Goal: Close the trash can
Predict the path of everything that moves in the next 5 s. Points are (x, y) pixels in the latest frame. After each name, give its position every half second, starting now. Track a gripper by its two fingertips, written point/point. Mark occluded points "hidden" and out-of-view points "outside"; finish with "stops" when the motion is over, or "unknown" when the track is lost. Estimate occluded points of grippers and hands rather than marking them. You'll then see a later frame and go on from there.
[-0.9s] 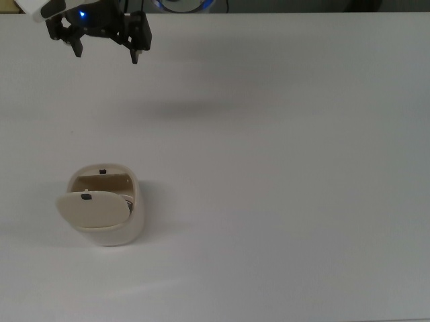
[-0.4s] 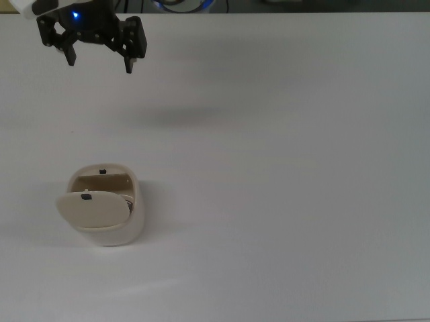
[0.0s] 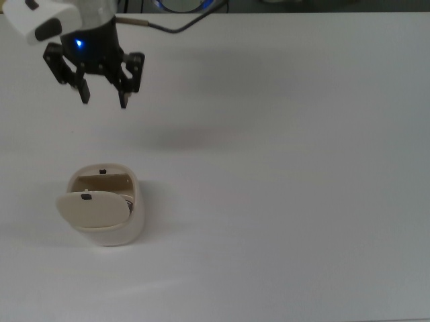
gripper: (87, 99)/(124, 104) (95, 155)/(103, 156) (86, 188)/(87, 188) (87, 207)/(88, 207) (98, 193)/(99, 193) (108, 180)/(109, 180) (112, 178)/(113, 178) (115, 177)/(116, 177) (121, 178)/(123, 178) (103, 174)/(131, 180) (89, 108)/(138, 118)

